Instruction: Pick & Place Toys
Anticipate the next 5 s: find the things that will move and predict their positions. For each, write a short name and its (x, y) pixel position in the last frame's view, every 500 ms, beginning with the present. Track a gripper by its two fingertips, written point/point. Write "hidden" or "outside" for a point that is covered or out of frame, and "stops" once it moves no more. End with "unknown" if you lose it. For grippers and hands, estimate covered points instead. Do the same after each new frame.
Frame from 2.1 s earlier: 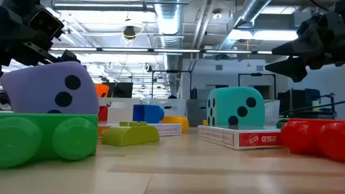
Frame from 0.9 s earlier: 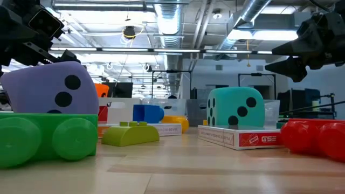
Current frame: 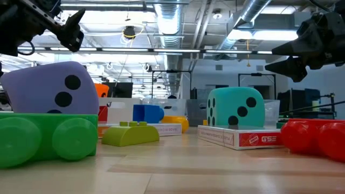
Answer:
robot's left gripper: (85, 11)/outside (85, 14)/outside (89, 46)/(52, 27) (86, 56)/(42, 53) (68, 53)/(6, 48) (68, 55)/outside (73, 56)/(2, 46) (66, 55)/outside (68, 71)/outside (71, 76)/outside (76, 77)/(4, 86)

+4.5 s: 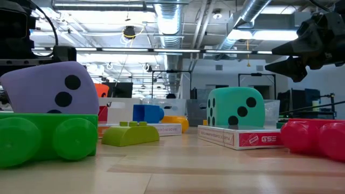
purple plush die: (51, 95) (53, 95) (56, 95) (59, 92) (71, 76) (118, 37) (164, 27) (174, 61) (175, 81) (173, 84) (172, 80)
robot's left gripper: (71, 76)/outside (76, 77)/(4, 86) (79, 78)/(7, 87) (76, 78)/(13, 86) (81, 59)/(21, 63) (115, 31)/(95, 28) (150, 20)/(155, 19) (164, 58)/(172, 60) (164, 72)/(172, 75) (163, 74)/(171, 76) (164, 70)/(173, 69)

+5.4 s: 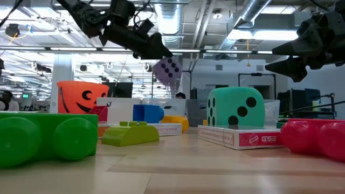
purple plush die: (168, 71) (163, 110) stops
robot's left gripper: (163, 56)/(172, 54) (161, 59)/(169, 55) (170, 42)/(163, 18) (190, 38)/(189, 25) (210, 74)/(217, 68) (209, 80)/(216, 73) (210, 81)/(216, 73) (211, 82)/(216, 75) (211, 81)/(218, 72) (213, 85)/(221, 75) (216, 95)/(226, 88)

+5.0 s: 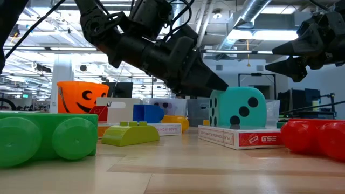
teal plush die: (238, 108) (238, 108) (240, 108) (243, 108) (245, 107) (247, 107) stops
blue toy block: (148, 114) (148, 114) (148, 114) (148, 114) (148, 114) (148, 114) (148, 114) (148, 114) (148, 114) (150, 114) (157, 107)
robot's left gripper: (216, 95)/(226, 88) (215, 98)/(224, 91) (214, 101)/(223, 97) (217, 97)/(224, 93) (219, 95)/(223, 92) (218, 96)/(226, 91) (207, 95)/(216, 94) (149, 63)/(160, 44) (139, 114)/(154, 98) (138, 122)/(153, 112) (149, 115)/(154, 112)

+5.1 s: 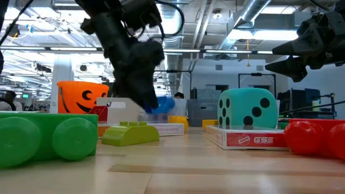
blue toy block: (159, 105) (128, 54) (120, 59) hidden hidden hidden hidden hidden hidden hidden hidden
red toy block: hidden hidden hidden hidden hidden hidden hidden hidden (105, 79) (121, 64) (122, 86)
robot's left gripper: (151, 108)/(155, 106) (122, 57)/(126, 57) (112, 66)/(121, 66) (125, 72)/(135, 70) (112, 88)/(104, 81) (89, 93)/(80, 95) (79, 113)/(69, 116) (71, 128)/(63, 131) (95, 96)/(94, 97) (127, 57)/(131, 56) (120, 69)/(132, 70)
robot's right gripper: (271, 54)/(265, 68) (271, 54)/(265, 68) (272, 56)/(265, 67) (270, 48)/(263, 61) (271, 22)/(263, 41) outside/(268, 17) (268, 11)/(263, 27) (264, 16)/(261, 31) stops

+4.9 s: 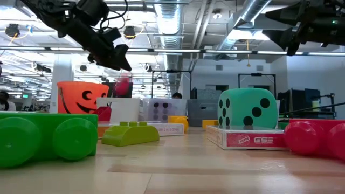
robot's left gripper: (120, 69)/(131, 70) (140, 64)/(141, 48) (109, 80)/(98, 61) (46, 107)/(36, 98) (104, 81)/(108, 72) (134, 49)/(143, 43) (130, 57)/(142, 54) (133, 60)/(144, 55) (137, 61)/(145, 51) (138, 58)/(146, 47) (138, 58)/(146, 47)
robot's right gripper: (264, 16)/(261, 32) (263, 19)/(260, 35) (261, 22)/(259, 37) (255, 22)/(254, 37) (238, 28)/(236, 41) (252, 62)/(249, 69) (269, 88)/(263, 97) (279, 92)/(265, 98) (281, 91)/(265, 95) (270, 86)/(260, 93) (279, 89)/(265, 96)

